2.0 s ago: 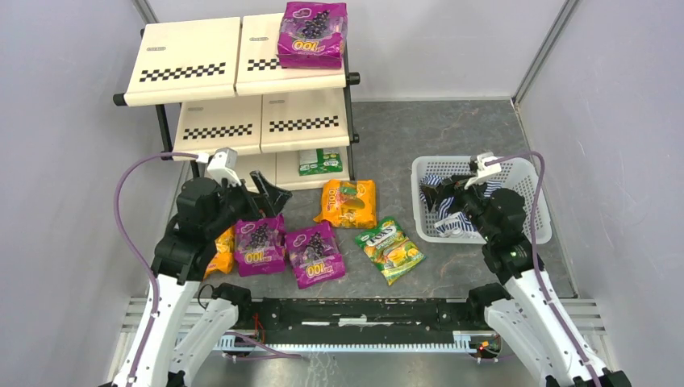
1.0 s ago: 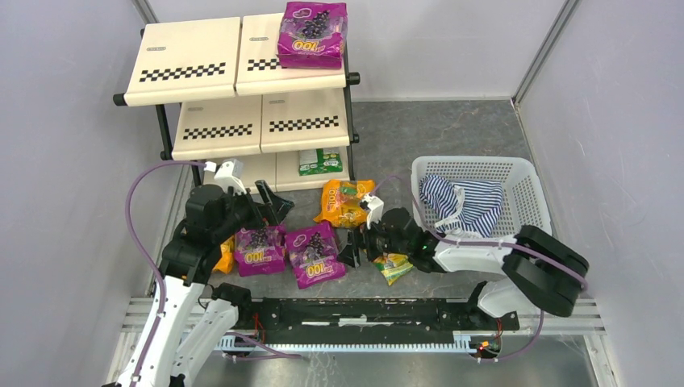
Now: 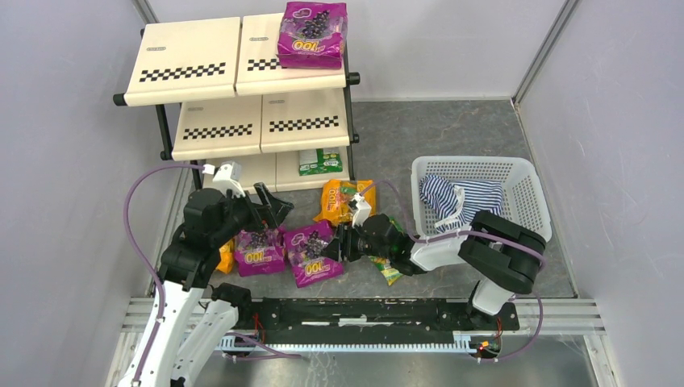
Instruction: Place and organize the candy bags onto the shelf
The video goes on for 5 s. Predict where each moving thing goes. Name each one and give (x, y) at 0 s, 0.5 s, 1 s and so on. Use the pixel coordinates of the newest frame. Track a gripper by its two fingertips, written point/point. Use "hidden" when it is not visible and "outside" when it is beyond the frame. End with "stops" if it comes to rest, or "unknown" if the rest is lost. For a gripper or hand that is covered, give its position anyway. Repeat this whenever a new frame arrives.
purple candy bag: (313, 253) (318, 255) (323, 248) (331, 227) (341, 204) (343, 194) (345, 187) (347, 185) (348, 187) (346, 189) (340, 192)
robot's left gripper: (267, 207)/(292, 204) (267, 207)/(291, 205) (268, 208)/(291, 204) (276, 209)/(294, 202) (299, 214)/(306, 203) (317, 216)/(322, 205) (329, 208)/(331, 195) (337, 202)/(339, 189) (339, 196)/(340, 184) (339, 196)/(339, 187) (334, 198)/(334, 190)
robot's right gripper: (321, 251)/(331, 248) (322, 251)/(327, 249) (329, 247)/(333, 245) (338, 225)/(340, 224) (348, 204)/(350, 204) (351, 190)/(352, 191) (352, 185)/(353, 185) (352, 184)/(353, 184) (353, 186)/(353, 186) (354, 190)/(354, 190) (354, 195)/(357, 195)

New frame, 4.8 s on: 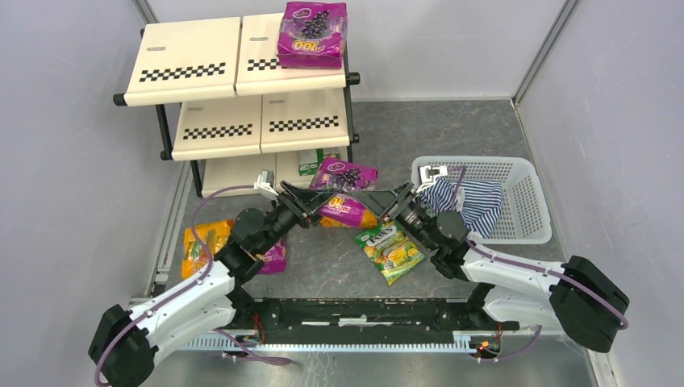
purple candy bag: (342, 192) (337, 191) (323, 159) (337, 74) (291, 55) (243, 39) (212, 29) (234, 37) (237, 41) stops
robot's left gripper: (335, 197)/(335, 189) (328, 195)/(329, 189) (315, 163)/(316, 160) (326, 78)/(333, 74) (289, 14)/(300, 8) (189, 11)/(192, 2) (208, 30)/(206, 21) (235, 38)/(233, 28) (230, 47)/(229, 28) (221, 53)/(224, 26) (225, 56)/(243, 34)
robot's right gripper: (353, 192)/(354, 192) (371, 207)/(382, 199) (392, 208)/(411, 200) (405, 205)/(426, 197) (416, 198)/(443, 191) (408, 190)/(439, 183) (401, 185)/(432, 179) (403, 184)/(434, 177) (405, 185)/(436, 178) (393, 160)/(425, 154) (380, 132)/(410, 126)

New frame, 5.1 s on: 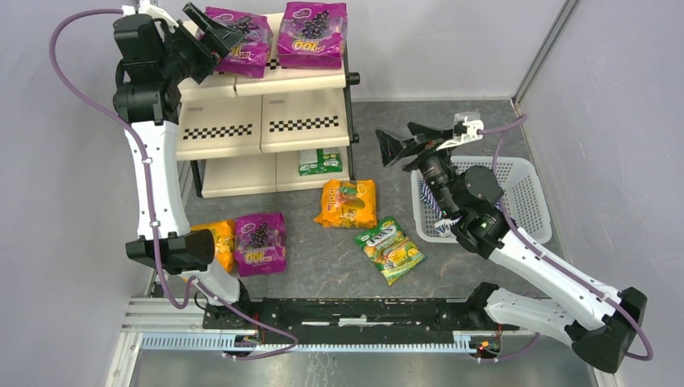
robot's left gripper: (222, 55)/(242, 34) (210, 49)/(233, 29) (192, 46)/(218, 26) (182, 38)/(209, 18) (204, 37)/(224, 18) (191, 43)/(212, 20) (183, 52)/(205, 30) (196, 63)/(217, 42) (201, 63)/(221, 43) (193, 74)/(215, 54) (218, 145)/(243, 134)
robot's right gripper: (379, 127)/(409, 122) (381, 84)/(411, 82) (361, 45)/(391, 44) (338, 25)/(361, 24) (320, 23)/(337, 22) (330, 28)/(348, 28) (368, 44)/(391, 38) (379, 97)/(403, 87) (379, 113)/(403, 103) (381, 132)/(405, 121) (361, 184)/(381, 172)

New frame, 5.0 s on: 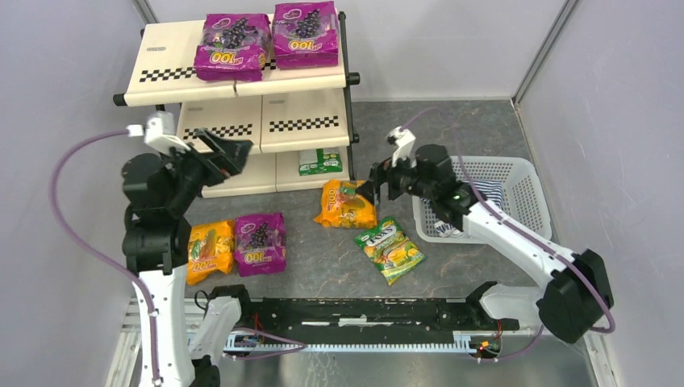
orange candy bag: (347, 204) (347, 204) (347, 204) (347, 204) (345, 210) (342, 216) (342, 219) (338, 219) (341, 218) stops
robot's left gripper: (225, 150)/(250, 140) (278, 204)/(299, 201) (291, 215)/(311, 211) (286, 214)/(308, 210) (295, 226)/(315, 216) (313, 228)/(333, 218) (323, 229)/(345, 221) (298, 217)/(322, 207) (298, 227)/(320, 214) stops
robot's right gripper: (357, 190)/(377, 177) (347, 225)/(368, 215) (368, 205)/(392, 200) (356, 198)/(377, 193) (347, 208)/(358, 199) (351, 198)/(365, 189) (359, 198)/(376, 190) (350, 231)/(365, 208) (335, 256)/(340, 234) (333, 250)/(336, 231) (333, 238)/(333, 238)

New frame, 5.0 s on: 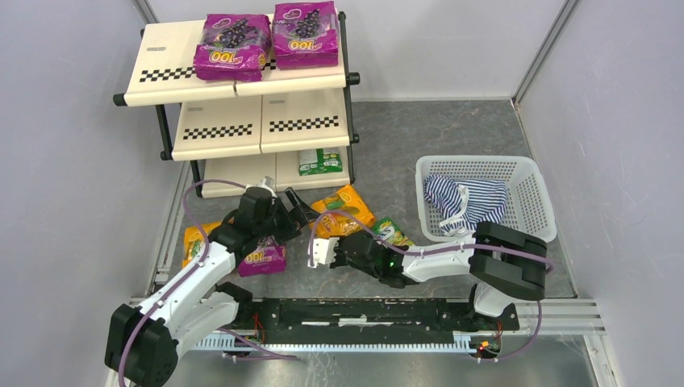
orange candy bag: (342, 214) (348, 212) (352, 209) (354, 209) (354, 209) (349, 210) (325, 197) (297, 136) (295, 123) (305, 114) (315, 110)
robot's left gripper: (301, 231)/(320, 216) (303, 234)/(322, 219) (325, 235)/(338, 216) (342, 221)/(353, 201) (348, 213)/(354, 201) (344, 214)/(349, 204) (317, 199)/(319, 189) (291, 141)/(293, 129) (288, 126)/(289, 113) (304, 112)/(306, 99) (314, 109)/(317, 93)
robot's right gripper: (333, 238)/(333, 238) (346, 226)/(346, 226) (353, 223)/(353, 223) (353, 223)/(353, 223) (351, 226)/(356, 216) (360, 218)/(378, 195) (373, 204)/(397, 182) (380, 202)/(405, 180) (384, 200)/(411, 179) (387, 204)/(414, 183) (389, 208)/(415, 187)

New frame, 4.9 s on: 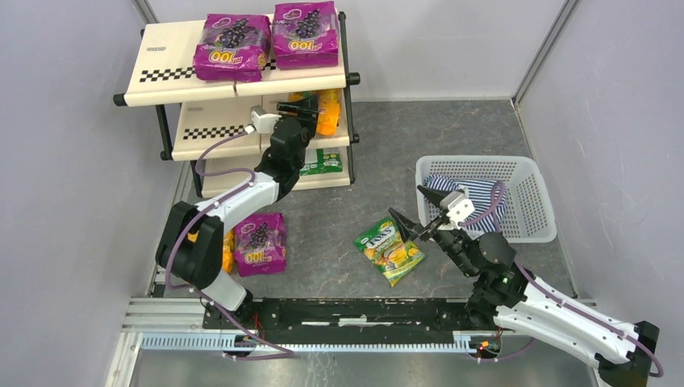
green and yellow candy bag: (389, 250) (389, 250) (389, 250) (389, 250) (389, 250) (389, 250) (389, 250) (389, 250) (389, 252) (385, 252) (360, 247)
robot's left gripper: (313, 109)/(316, 94) (315, 116)/(322, 93) (321, 132)/(331, 108) (312, 149)/(322, 127) (310, 147)/(315, 137) (316, 135)/(320, 128) (302, 140)/(313, 124) (286, 179)/(308, 165) (293, 216)/(315, 206) (297, 221)/(318, 214) (282, 214)/(305, 206)
robot's right gripper: (388, 208)/(414, 187) (386, 212)/(411, 190) (385, 212)/(410, 191) (384, 213)/(409, 191) (384, 214)/(409, 192) (383, 214)/(408, 193) (380, 217)/(404, 195) (362, 236)/(381, 212) (365, 259)/(383, 236) (372, 255)/(390, 237) (317, 234)/(337, 219)

